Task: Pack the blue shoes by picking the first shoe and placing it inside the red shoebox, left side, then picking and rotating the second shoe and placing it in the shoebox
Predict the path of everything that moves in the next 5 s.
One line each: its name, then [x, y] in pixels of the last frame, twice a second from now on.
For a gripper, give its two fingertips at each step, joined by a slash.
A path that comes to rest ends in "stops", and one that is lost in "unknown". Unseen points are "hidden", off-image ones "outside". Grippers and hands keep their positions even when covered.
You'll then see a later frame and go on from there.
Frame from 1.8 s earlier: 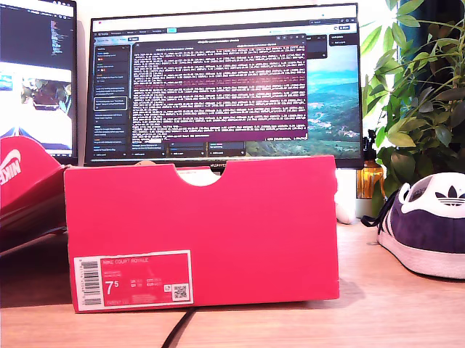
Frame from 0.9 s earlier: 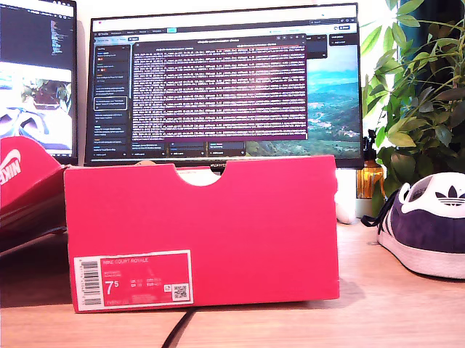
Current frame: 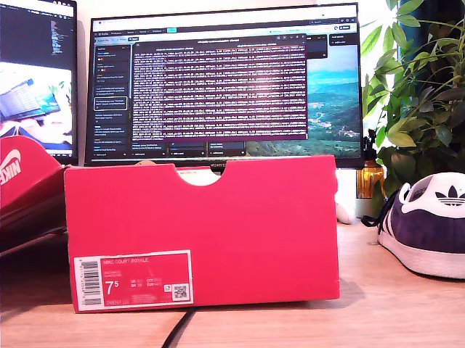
blue sneaker with white stripes: [429, 226] [429, 226] [429, 226] [429, 226] [428, 226] [426, 226] [424, 226] [424, 226] [425, 226] [383, 191] [297, 125]
left gripper: outside [32, 93]/[28, 105] [25, 196]/[22, 200] [45, 208]/[41, 213] [61, 218]/[56, 223] [59, 219]/[55, 224] [58, 220]/[54, 225] [54, 224]/[49, 229] [54, 226]/[49, 231] [52, 227]/[48, 232] [49, 229]/[45, 234]
right gripper: outside [429, 61]/[432, 67] [391, 85]/[395, 90] [400, 128]/[423, 136] [404, 167]/[443, 175] [390, 186]/[432, 187] [376, 204]/[421, 199] [380, 219]/[426, 214] [383, 233]/[420, 229] [348, 196]/[373, 194] [265, 121]/[288, 124]

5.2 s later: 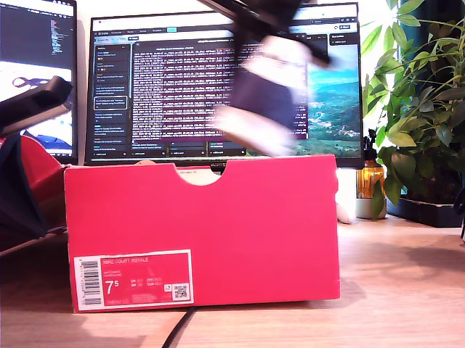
blue sneaker with white stripes: [263, 99] [230, 89] [209, 146] [191, 195] [184, 213] [182, 220] stops
right gripper: [232, 91]/[254, 96] [193, 78]/[217, 86] [171, 147]/[195, 154] [154, 190]/[182, 197] [161, 169]/[192, 181] [198, 155]/[229, 165] [284, 139]/[313, 142] [346, 132]/[376, 136] [399, 123]/[425, 132] [462, 93]/[464, 98] outside

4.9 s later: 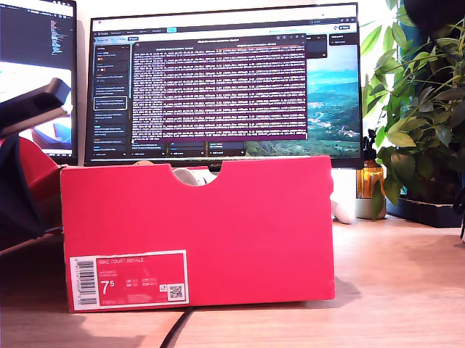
blue sneaker with white stripes: hidden hidden [461, 203] [389, 116] [345, 22] [280, 30] [262, 94] [259, 151] [261, 180] hidden hidden
right gripper: outside outside outside [430, 103]/[445, 106] [385, 11]/[400, 15] outside outside [261, 139]/[268, 136] [257, 173]/[264, 168] [245, 169]/[251, 164] [251, 145]/[255, 141]

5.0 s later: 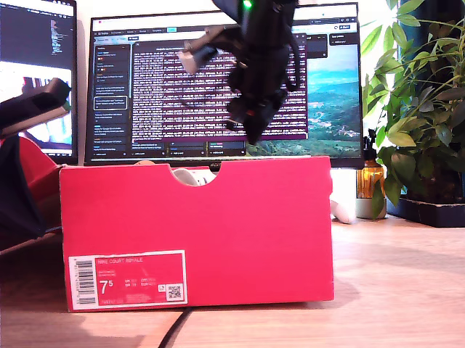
left gripper: [46, 231]/[41, 236] [46, 231]/[41, 236] [50, 232]/[45, 238] [36, 155]/[32, 162] [44, 109]/[40, 115] outside outside outside outside outside outside
right gripper: [251, 145]/[255, 141] [251, 100]/[256, 97] [278, 86]/[283, 85] [334, 134]/[339, 133] [376, 130]/[381, 129] outside outside outside outside outside outside

